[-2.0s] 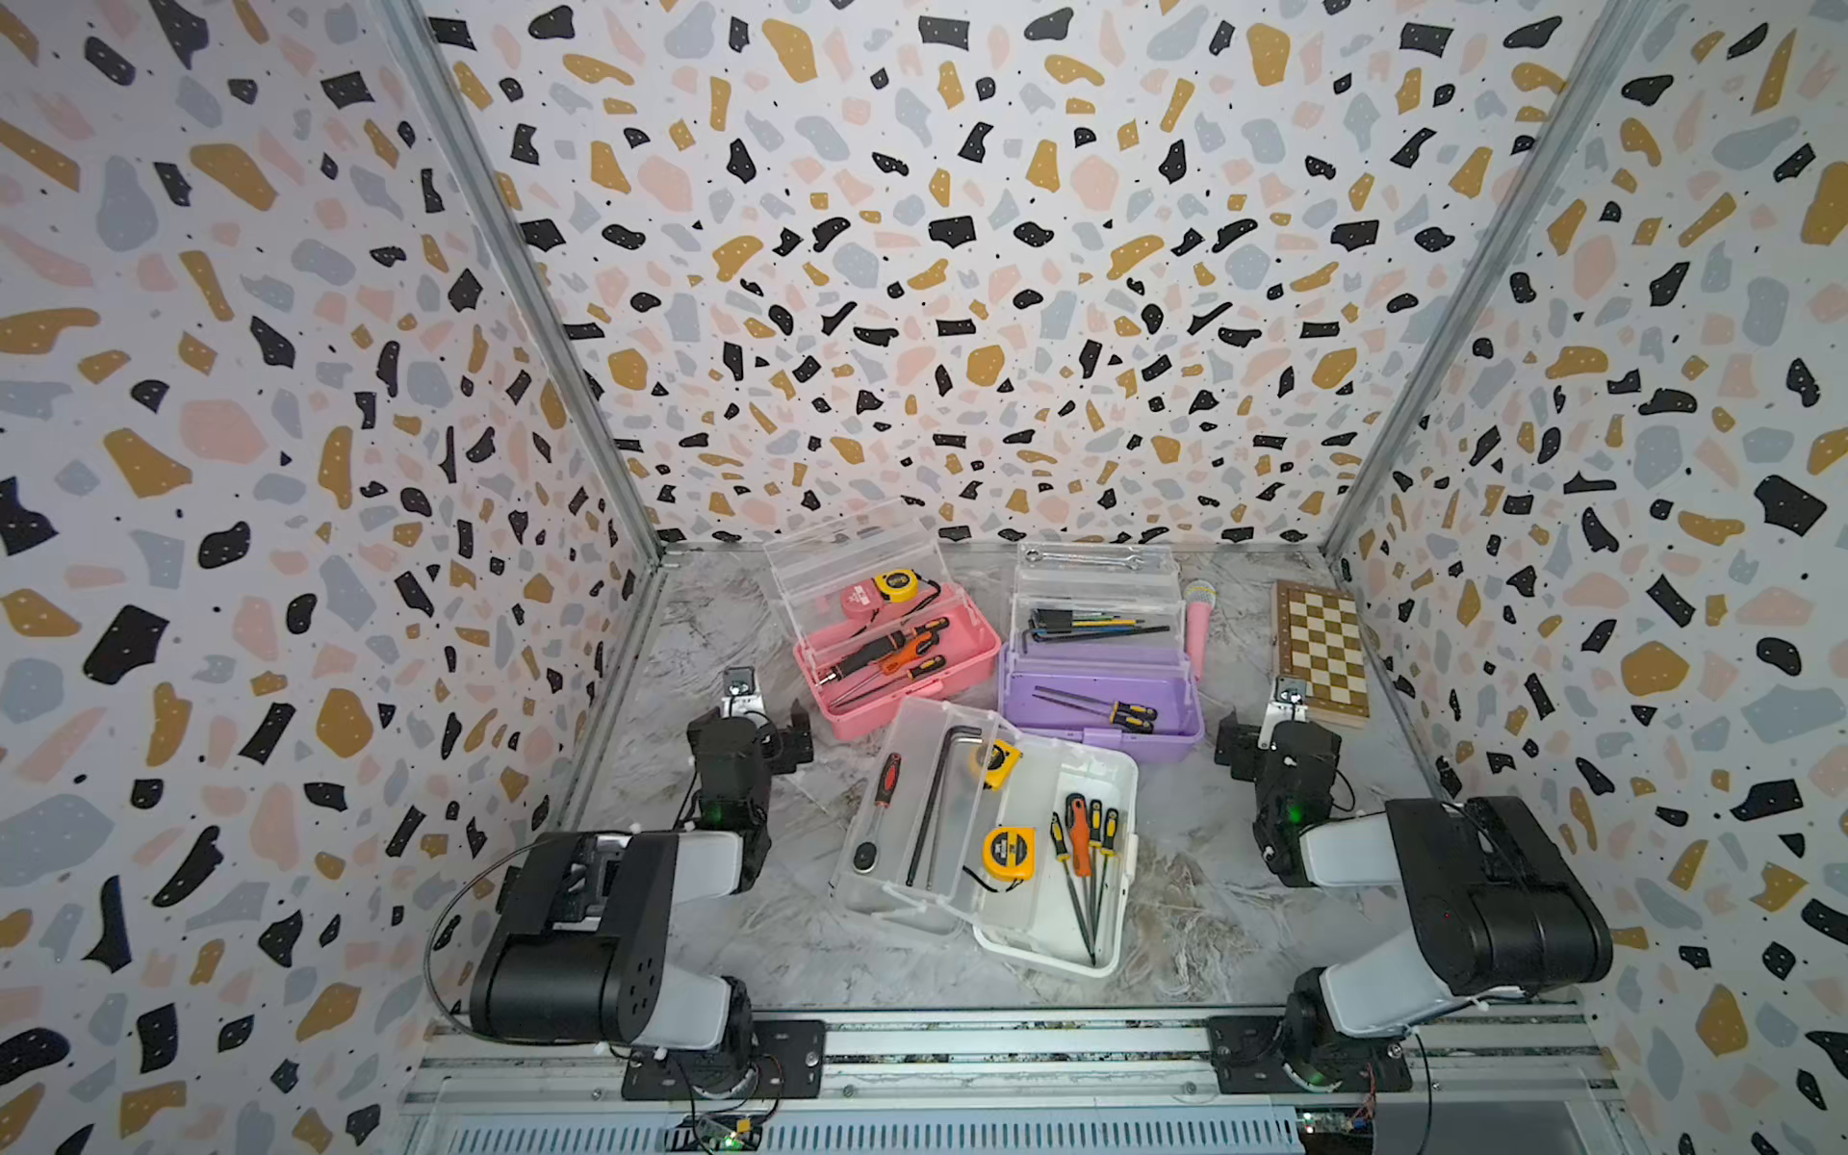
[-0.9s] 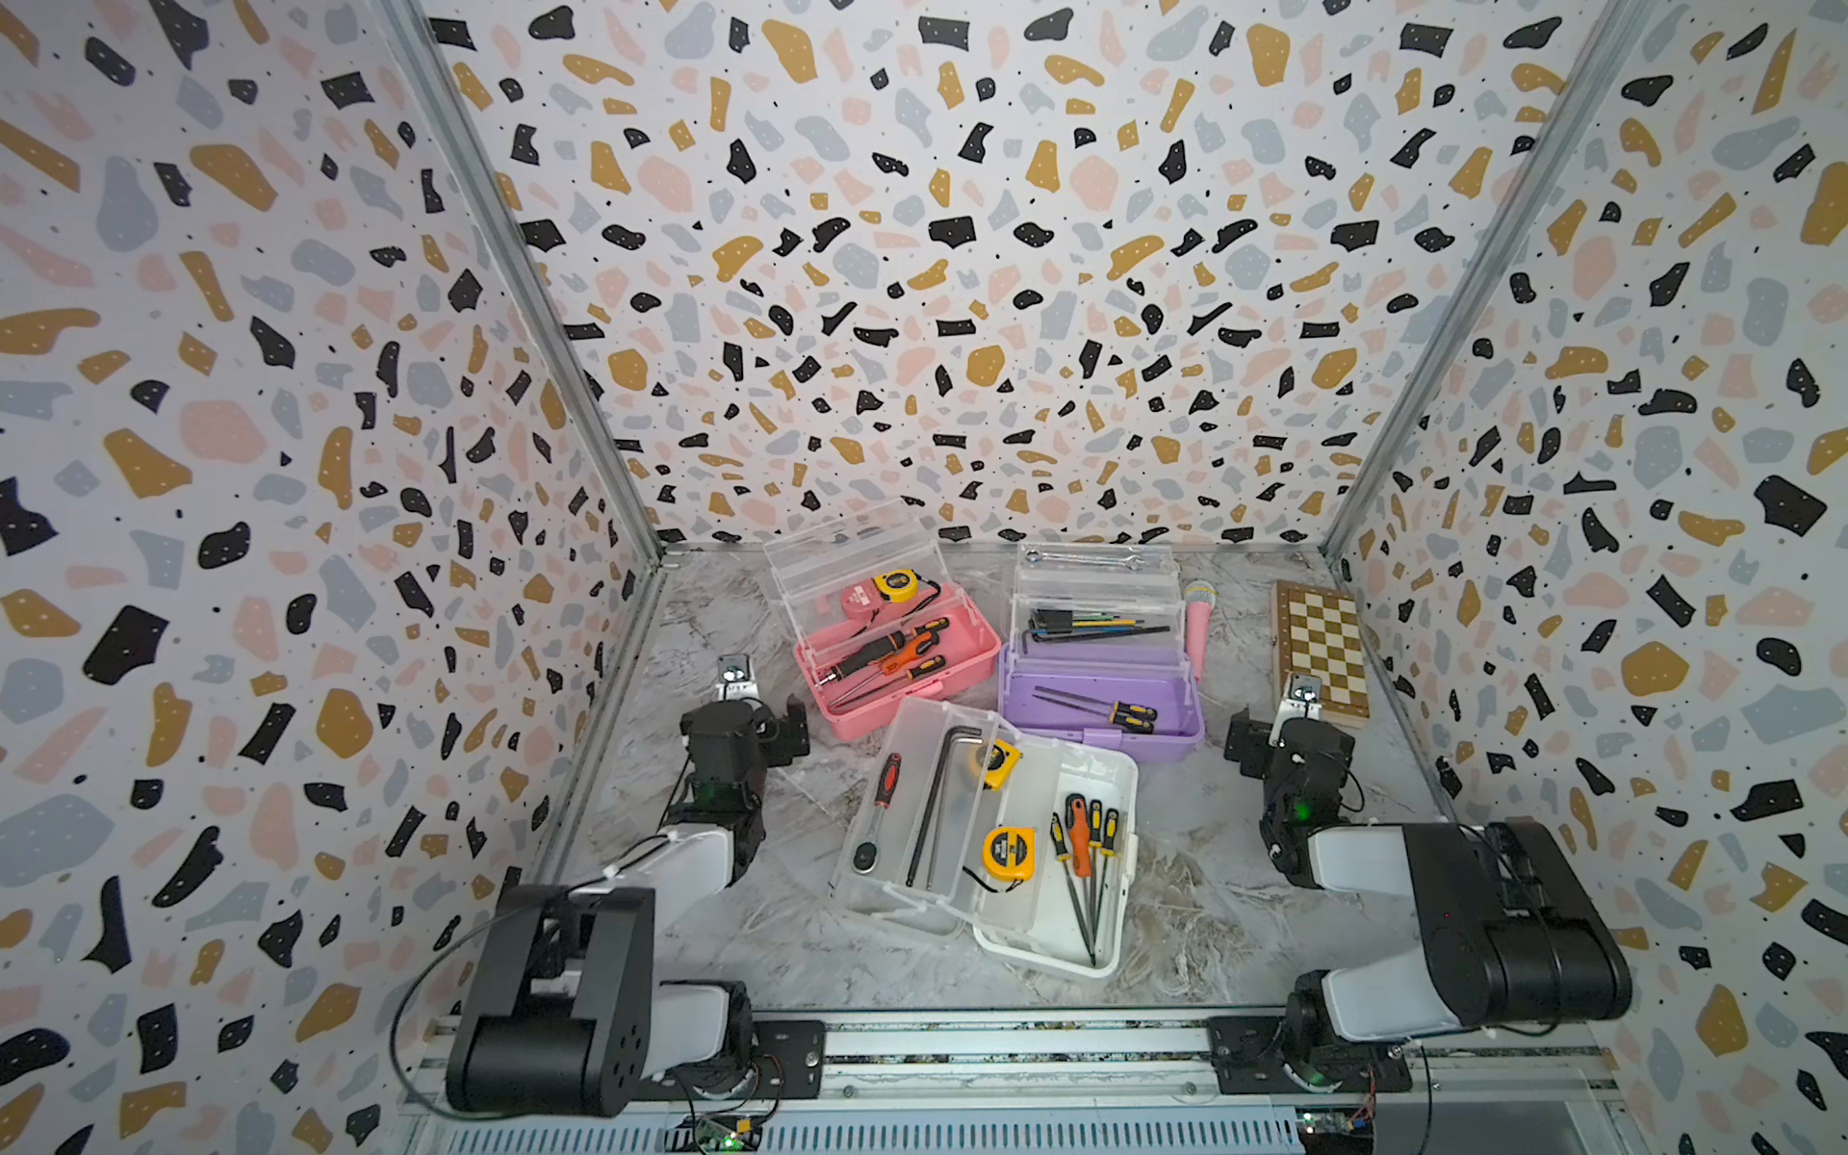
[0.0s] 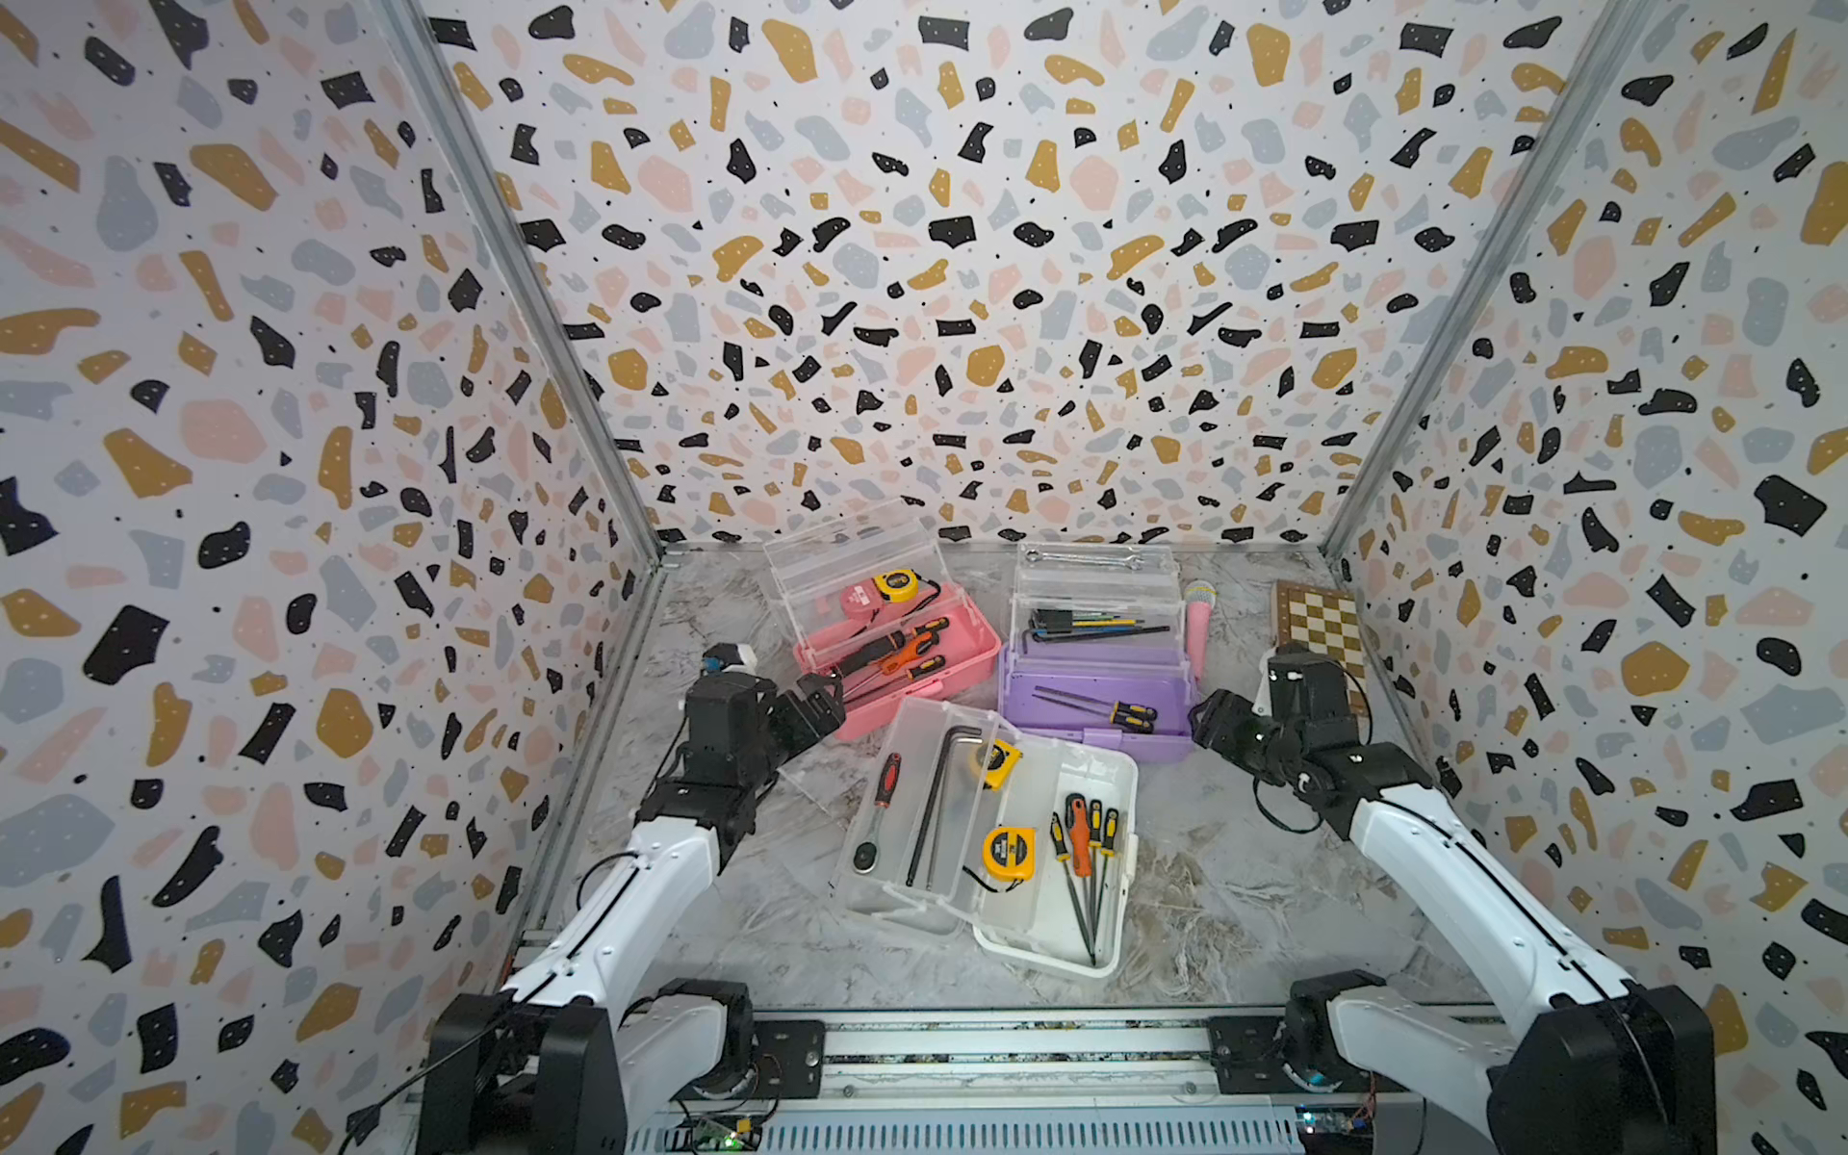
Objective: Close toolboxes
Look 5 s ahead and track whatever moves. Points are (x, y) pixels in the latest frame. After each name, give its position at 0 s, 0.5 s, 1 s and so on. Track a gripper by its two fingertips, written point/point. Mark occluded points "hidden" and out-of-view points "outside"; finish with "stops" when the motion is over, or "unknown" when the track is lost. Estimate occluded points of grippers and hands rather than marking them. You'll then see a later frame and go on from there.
white toolbox with clear lid: (993, 834) (993, 834) (999, 832) (1006, 801) (1013, 797) (1013, 796) (1013, 791) (1013, 791) (1011, 791) (997, 791) (992, 784)
left gripper: (829, 687)/(840, 710) (832, 696)/(846, 719) (832, 705)/(846, 728) (832, 711)/(846, 734) (836, 747)/(852, 770) (845, 806)/(862, 828) (863, 833)/(877, 853) (860, 802)/(874, 824) (860, 801)/(873, 827) (855, 796)/(863, 834) (878, 787)/(880, 832)
right gripper: (1204, 699)/(1190, 725) (1149, 754)/(1138, 783) (1120, 745)/(1115, 777) (1127, 730)/(1121, 762) (1134, 717)/(1128, 749) (1138, 715)/(1132, 747) (1141, 722)/(1135, 754) (1143, 723)/(1134, 754) (1141, 726)/(1133, 758) (1122, 747)/(1111, 772) (1096, 762)/(1084, 783)

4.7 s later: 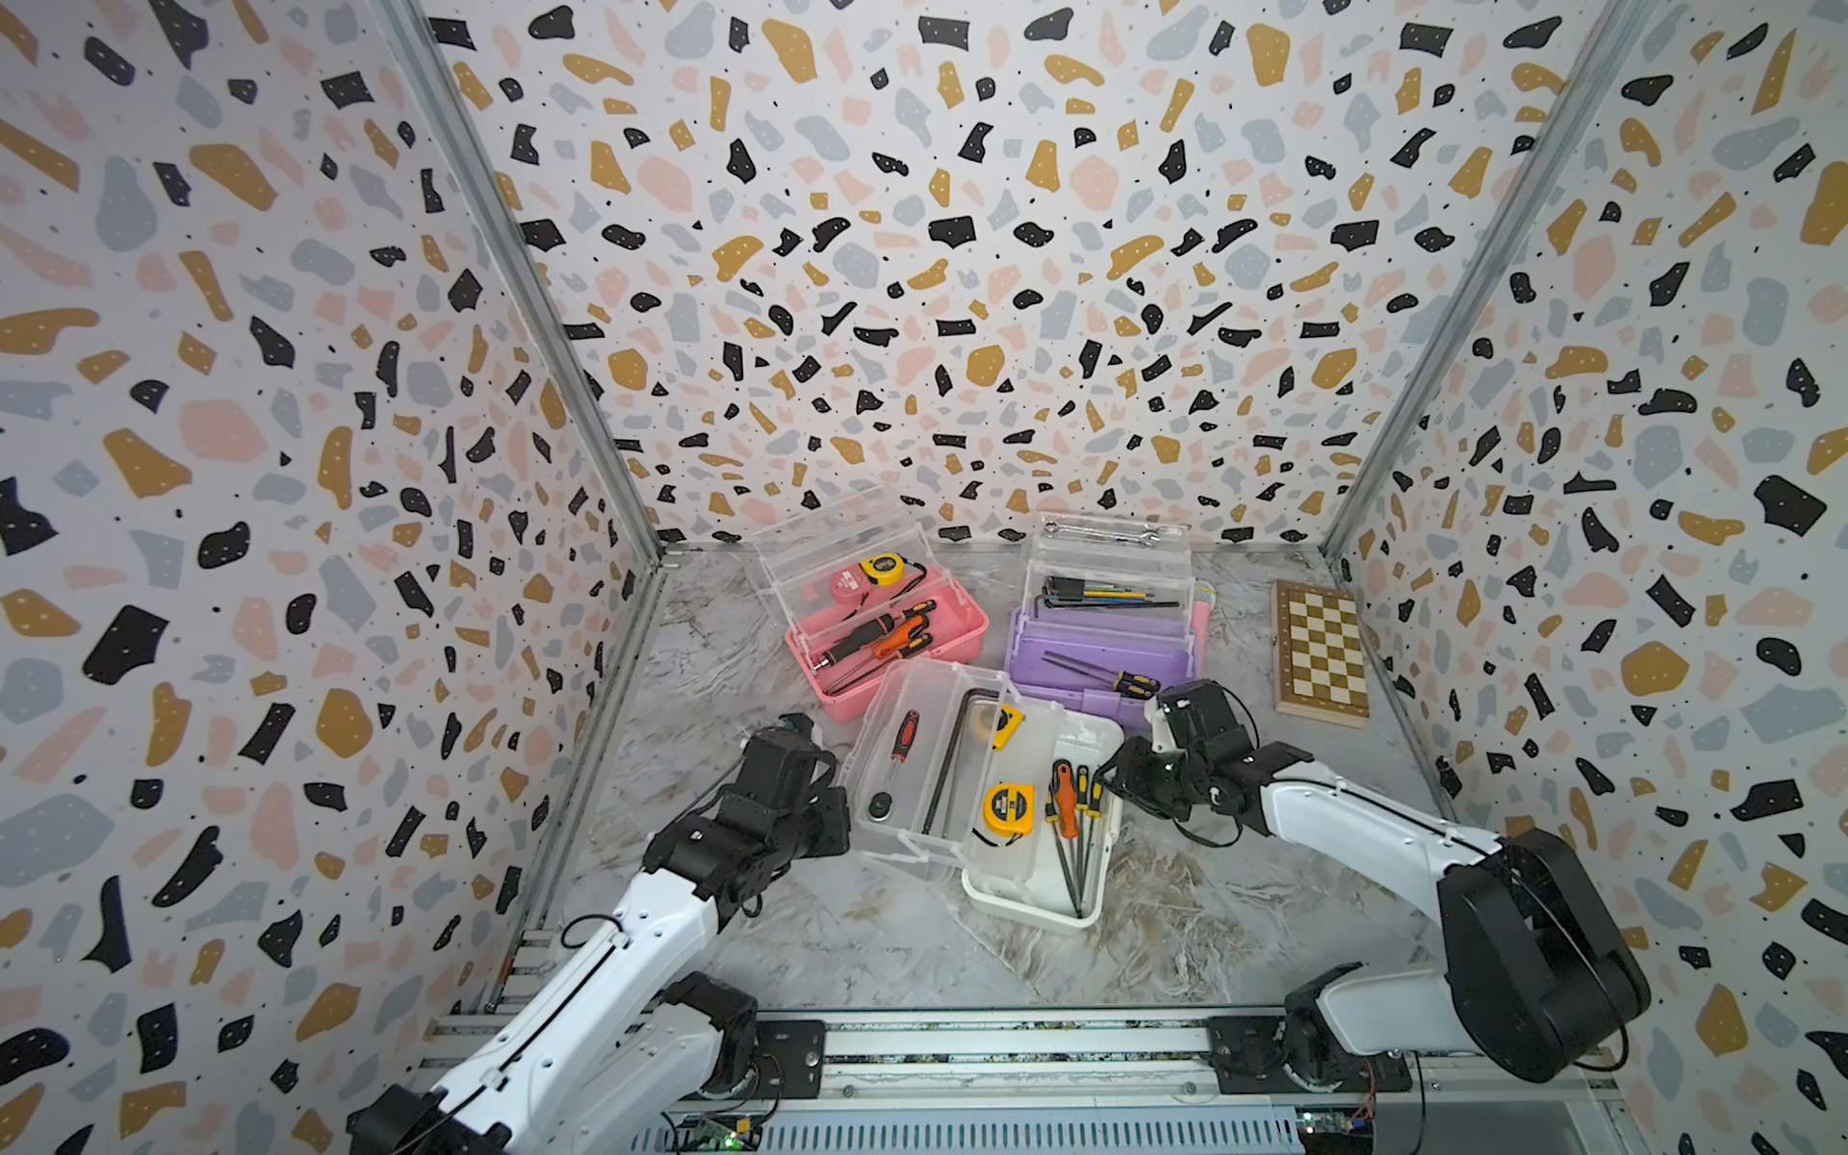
left gripper: (852, 794)/(858, 837) (895, 783)/(895, 828) (948, 782)/(940, 828) (1014, 802)/(998, 845) (987, 738)/(980, 784) (952, 706)/(952, 749) (945, 692)/(949, 730) (961, 677)/(967, 709) (973, 666)/(981, 695) (971, 678)/(978, 705) (968, 692)/(974, 718)
right gripper: (1109, 759)/(1097, 780) (1088, 764)/(1075, 784) (1074, 769)/(1060, 790) (1078, 773)/(1069, 799) (1055, 782)/(1058, 808) (1012, 789)/(1021, 813) (998, 806)/(1011, 831) (1010, 832)/(1032, 859) (1020, 850)/(1050, 879) (1025, 841)/(1059, 870) (1028, 834)/(1066, 863)

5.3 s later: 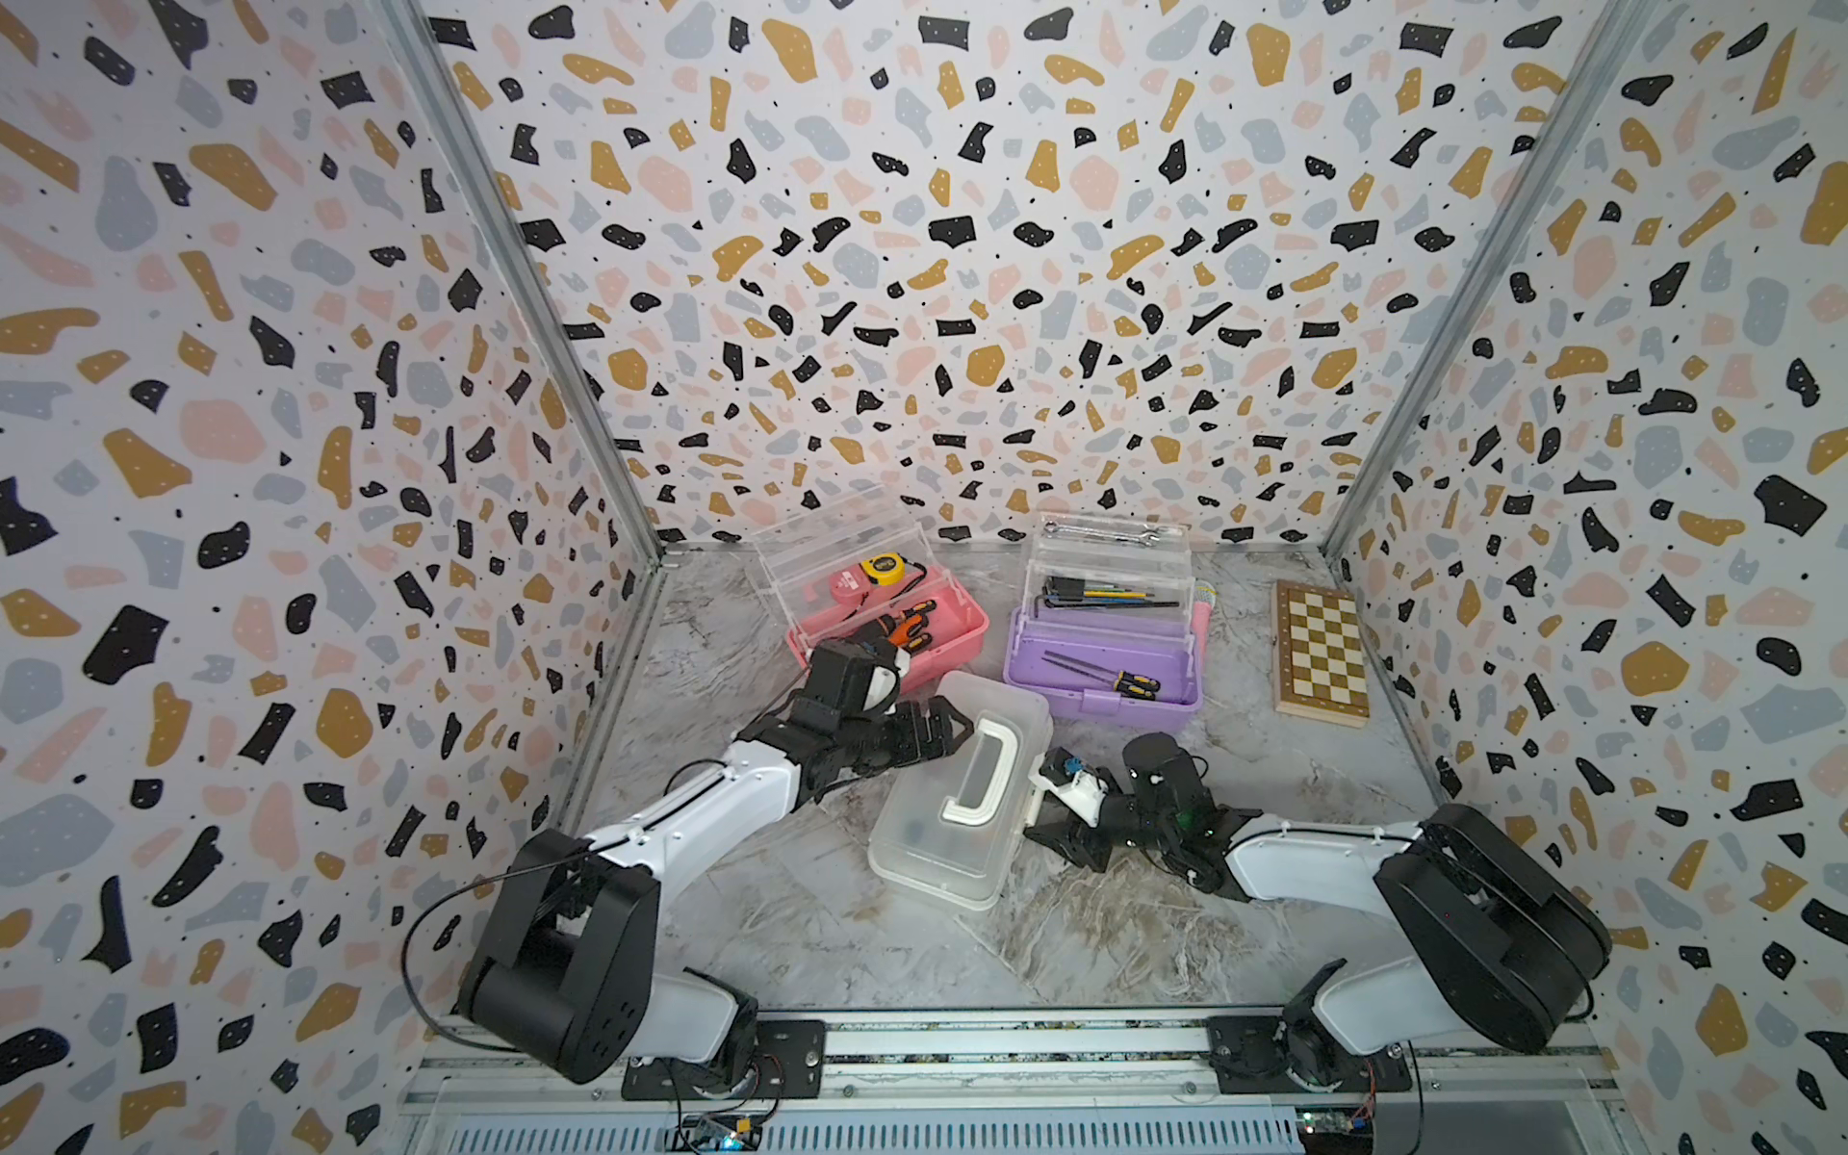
right gripper: (1028, 832)/(1066, 860) (1031, 829)/(1068, 858) (1031, 823)/(1068, 849) (1028, 819)/(1065, 846) (1025, 814)/(1061, 843) (1022, 808)/(1057, 840) (1023, 787)/(1045, 823) (1003, 769)/(1024, 801) (992, 770)/(1017, 799) stops

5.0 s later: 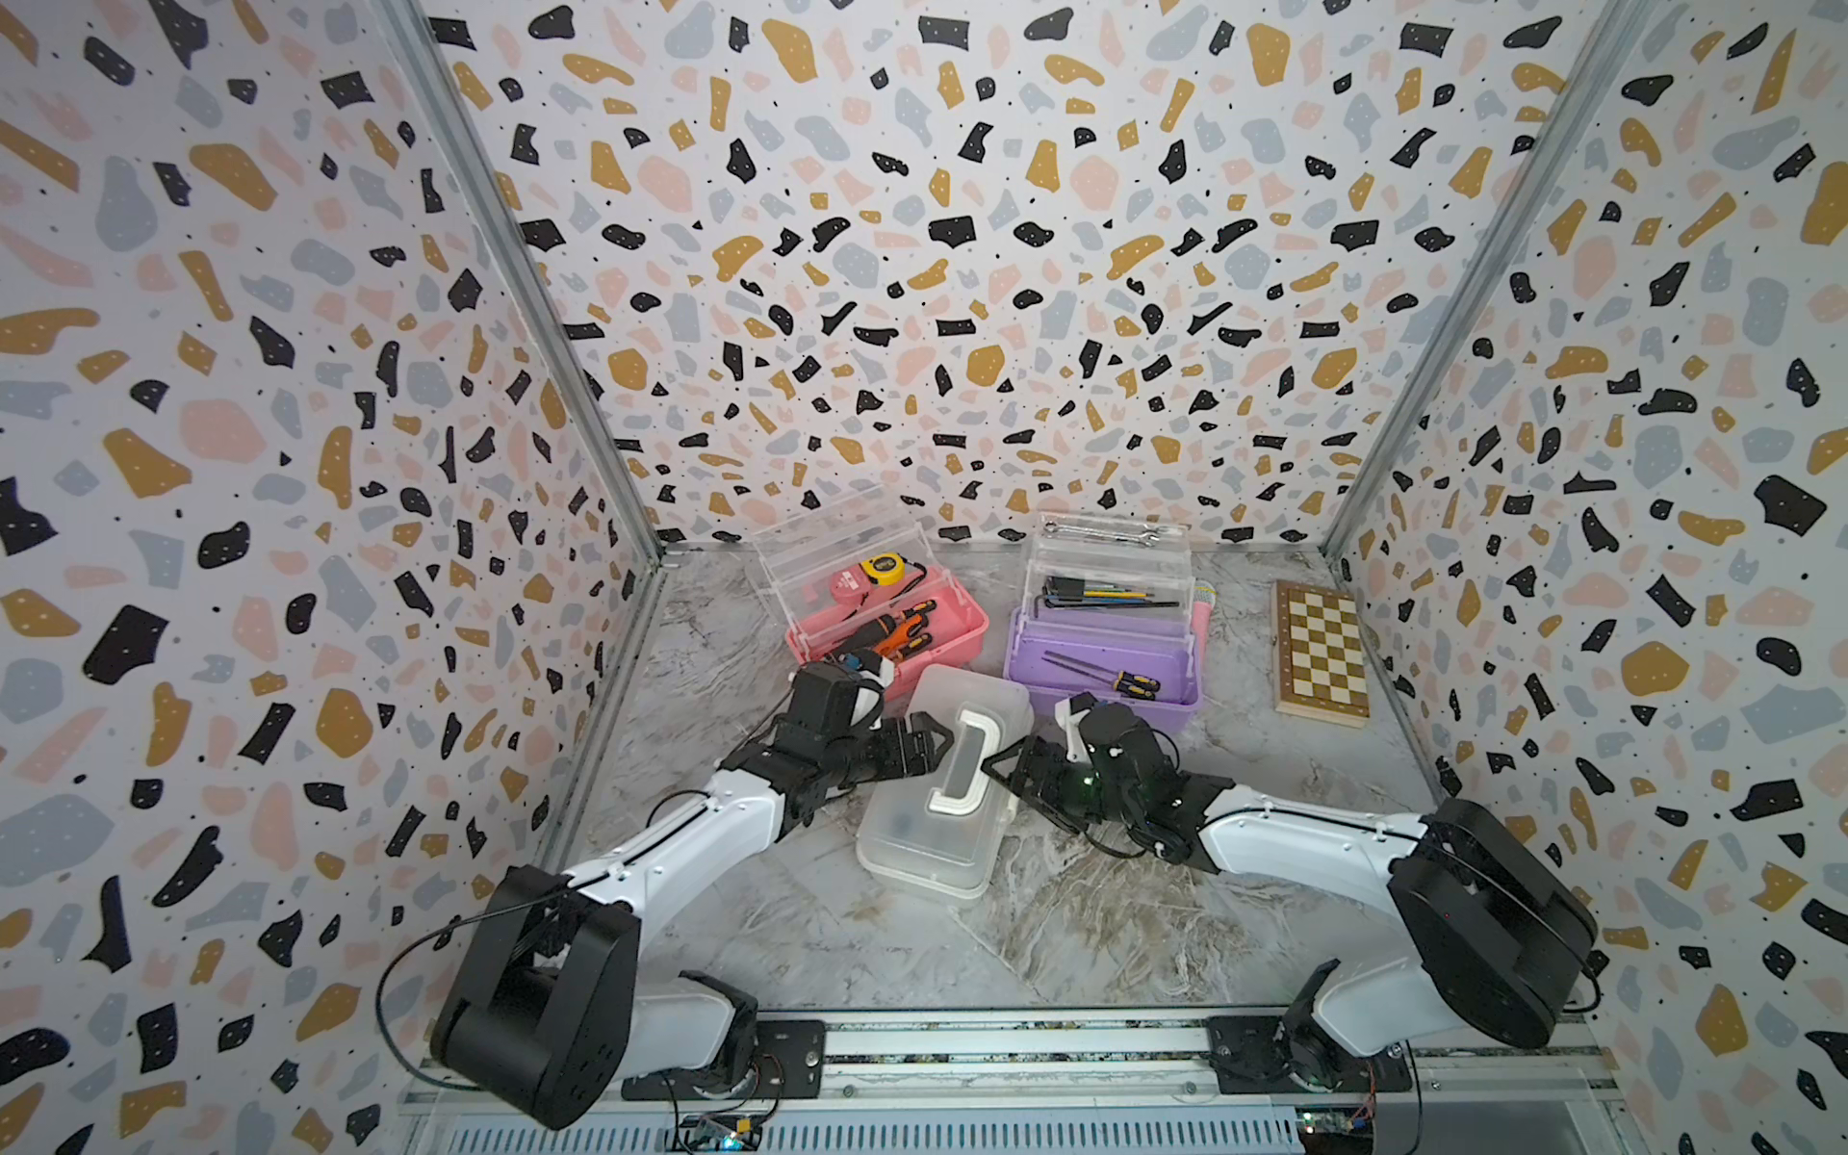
right gripper: (982, 762)/(1008, 791) (979, 771)/(1008, 808) (1009, 817)/(1047, 851) (1013, 836)/(1053, 867) (1011, 817)/(1051, 848) (1010, 814)/(1051, 844) (1008, 810)/(1048, 835) (1006, 807)/(1046, 827) (1005, 806)/(1045, 823) (1005, 806)/(1042, 823) (1008, 820)/(1045, 846)

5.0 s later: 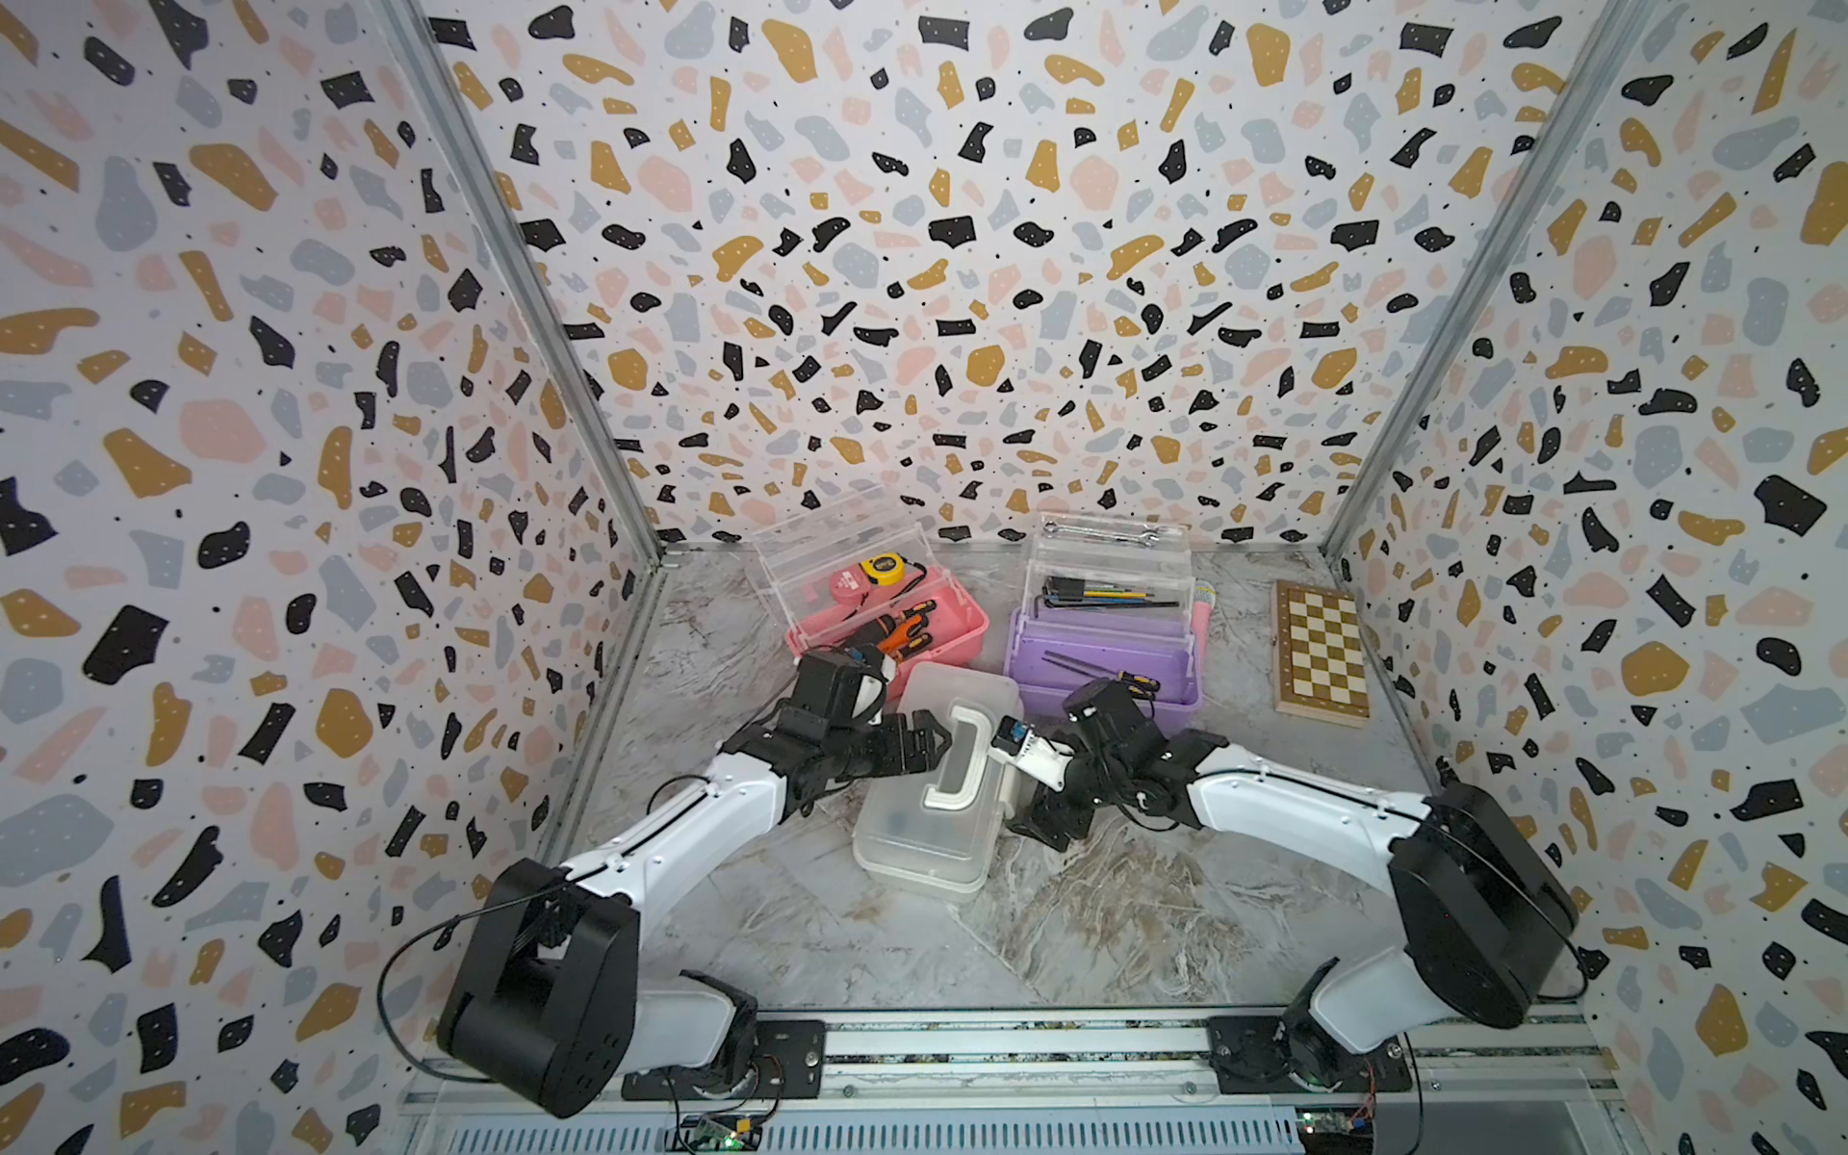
white toolbox with clear lid: (938, 777) (938, 777) (938, 777) (934, 777) (923, 775) (876, 791) (855, 800) stops
left gripper: (944, 719)/(950, 748) (941, 722)/(947, 751) (939, 722)/(945, 751) (934, 716)/(940, 744) (911, 705)/(913, 742) (897, 704)/(897, 746) (924, 708)/(926, 748) (1002, 735)/(1003, 775) (1005, 732)/(1006, 773) (919, 704)/(926, 744) (889, 693)/(899, 733)
right gripper: (1008, 820)/(1045, 846) (1005, 771)/(1028, 811) (982, 755)/(1010, 784) (972, 747)/(1001, 772) (956, 751)/(983, 779) (906, 761)/(932, 790) (963, 725)/(979, 761) (1066, 693)/(1069, 731) (1094, 694)/(1097, 735) (1069, 714)/(1076, 755) (959, 778)/(983, 812)

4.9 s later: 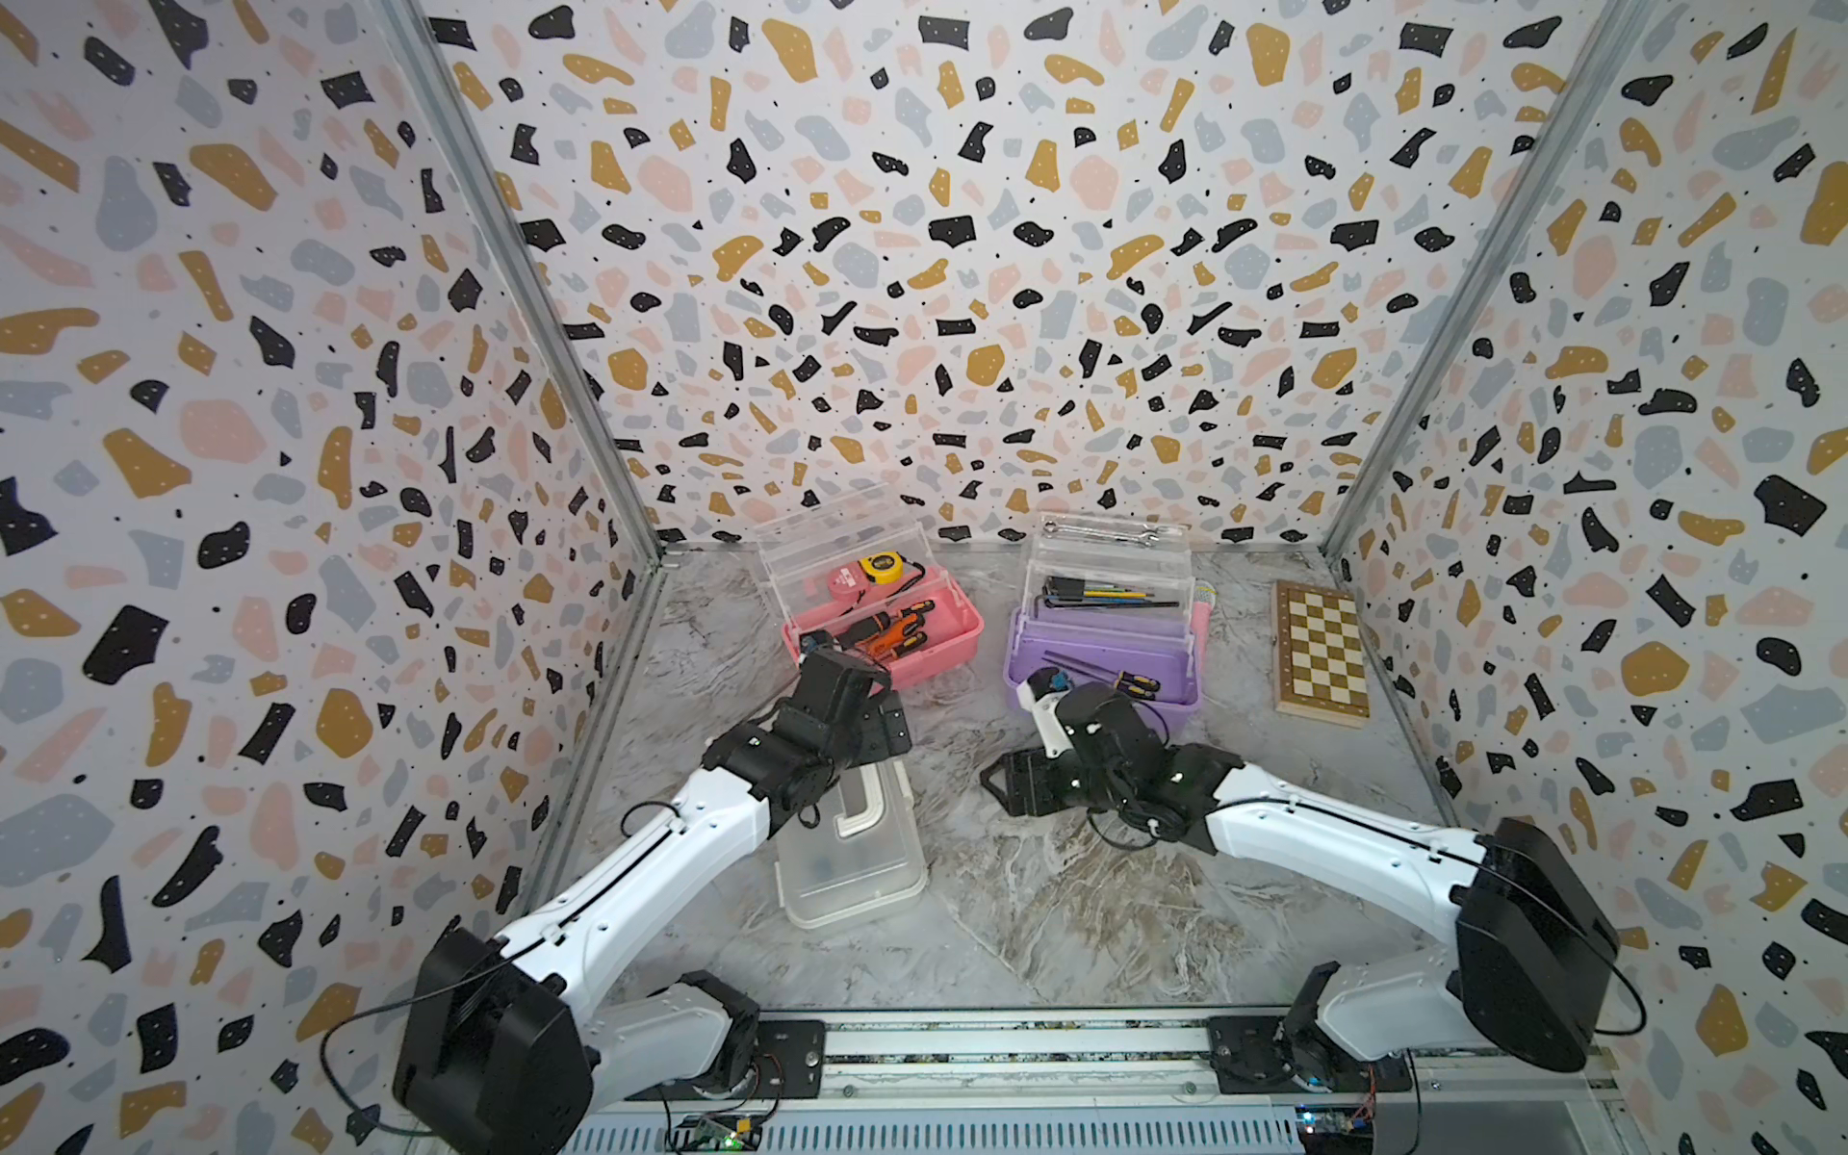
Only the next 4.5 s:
white toolbox with clear lid: (843, 806) (840, 806) (773, 825) (759, 829) (759, 829) (743, 834) (687, 858) stops
purple toolbox with clear lid: (1106, 621) (1106, 621) (1106, 621) (1106, 621) (1106, 621) (1106, 621) (1106, 621) (1077, 659) (1080, 720) (1069, 763)
left gripper: (901, 702)/(910, 742) (840, 658)/(855, 696) (819, 658)/(833, 701) (832, 658)/(846, 696) (962, 759)/(964, 797) (937, 797)/(943, 832) (863, 780)/(872, 808) (875, 741)/(884, 777) (892, 722)/(900, 759) (891, 758)/(899, 791)
right gripper: (979, 774)/(1002, 808) (881, 794)/(907, 826) (804, 784)/(834, 814) (875, 754)/(904, 785) (1022, 705)/(1037, 742) (1130, 686)/(1131, 712) (1155, 681)/(1161, 710) (1167, 689)/(1173, 718) (1202, 713)/(1196, 742) (1205, 728)/(1194, 757)

